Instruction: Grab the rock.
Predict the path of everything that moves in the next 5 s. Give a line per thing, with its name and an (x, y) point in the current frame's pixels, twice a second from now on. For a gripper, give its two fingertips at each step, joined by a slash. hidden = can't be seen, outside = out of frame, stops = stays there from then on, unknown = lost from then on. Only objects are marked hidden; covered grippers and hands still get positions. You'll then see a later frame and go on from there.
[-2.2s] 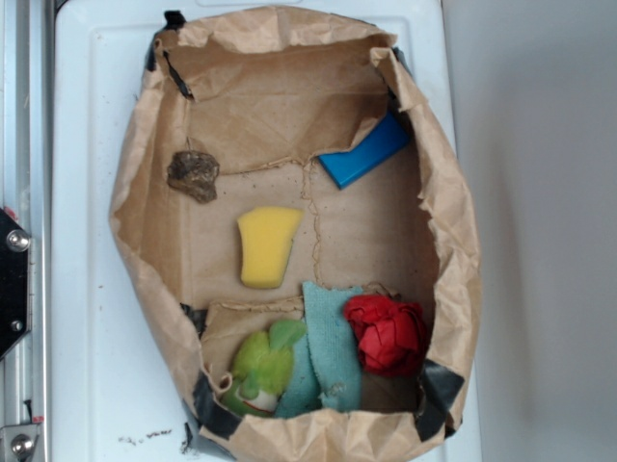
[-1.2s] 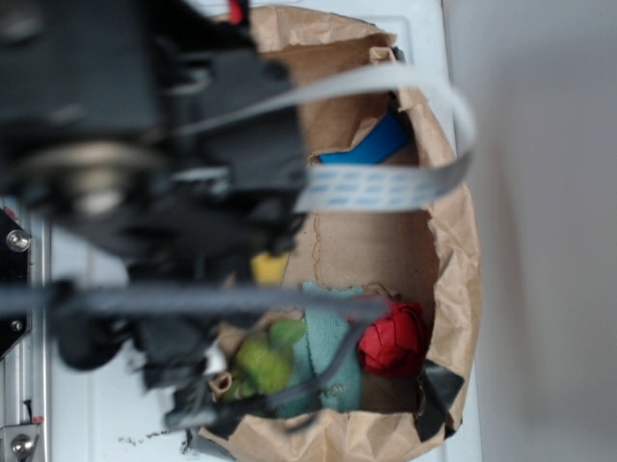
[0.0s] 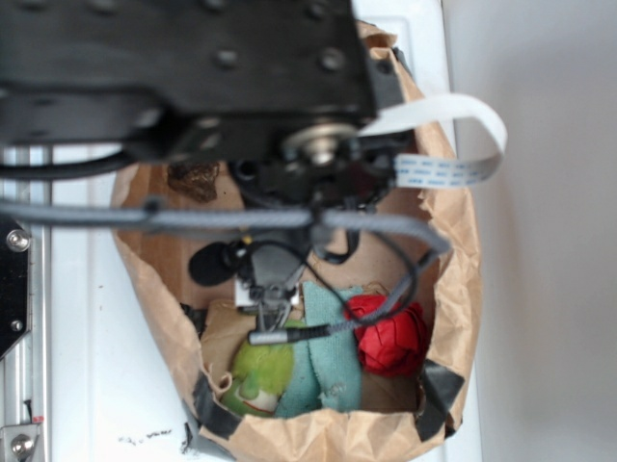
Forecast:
black robot gripper: (267, 255)/(274, 135) (259, 237)/(268, 123) (254, 226)/(264, 115) (250, 225)/(258, 118) (244, 223)/(249, 124) (237, 223)/(240, 131) (226, 222)/(230, 133) (225, 226)/(231, 138) (223, 232)/(232, 144) (222, 239)/(233, 150) (224, 249)/(242, 159)

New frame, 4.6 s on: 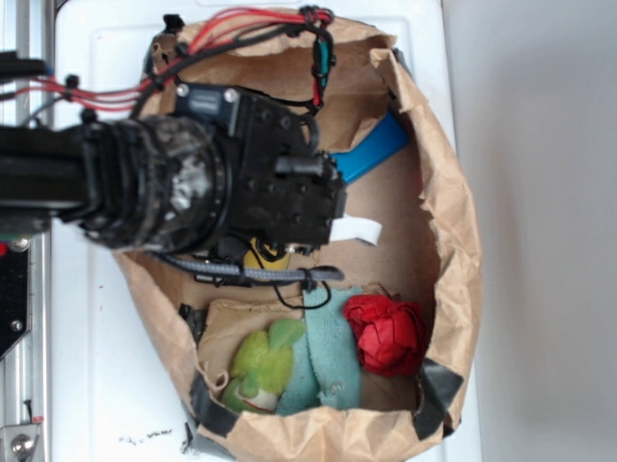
black robot gripper: (222, 241)/(233, 151) (224, 251)/(245, 161) (218, 263)/(246, 174) (218, 244)/(231, 210) (224, 223)/(229, 206) (226, 217)/(230, 199) (219, 211)/(237, 149) (209, 207)/(238, 123) (189, 211)/(218, 130) (186, 201)/(202, 151) (196, 209)/(204, 168)

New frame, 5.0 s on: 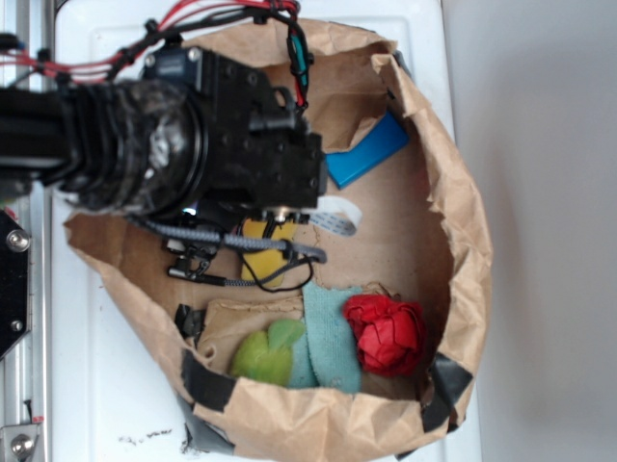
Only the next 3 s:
black robot gripper: (196, 209)/(204, 168) (195, 215)/(202, 174) (188, 221)/(197, 178) (184, 225)/(193, 178) (180, 229)/(189, 176) (227, 250)/(232, 193) (273, 276)/(277, 215)

